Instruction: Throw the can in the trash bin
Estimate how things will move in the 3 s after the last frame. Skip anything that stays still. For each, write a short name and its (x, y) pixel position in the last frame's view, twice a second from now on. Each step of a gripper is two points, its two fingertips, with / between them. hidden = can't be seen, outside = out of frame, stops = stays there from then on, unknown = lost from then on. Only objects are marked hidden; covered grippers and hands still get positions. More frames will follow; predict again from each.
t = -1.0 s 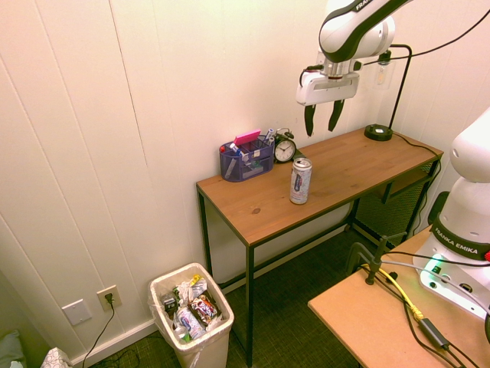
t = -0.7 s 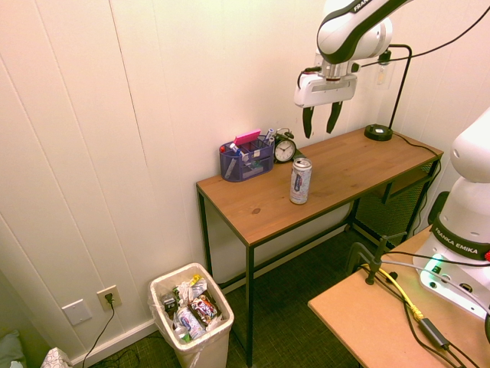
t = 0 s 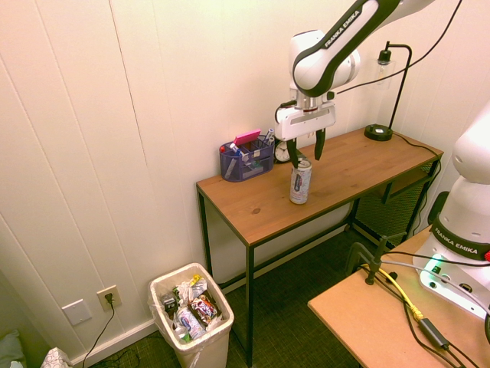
patterned white drink can: (300, 182) (300, 182) (300, 182) (276, 169) (230, 164) (193, 196) (166, 219)
robot gripper: (296, 168)/(318, 160) (293, 178)/(314, 169) (295, 176)/(311, 168) (270, 161)/(288, 153) (222, 157)/(243, 148) (183, 191)/(204, 180) (154, 215)/(175, 204)

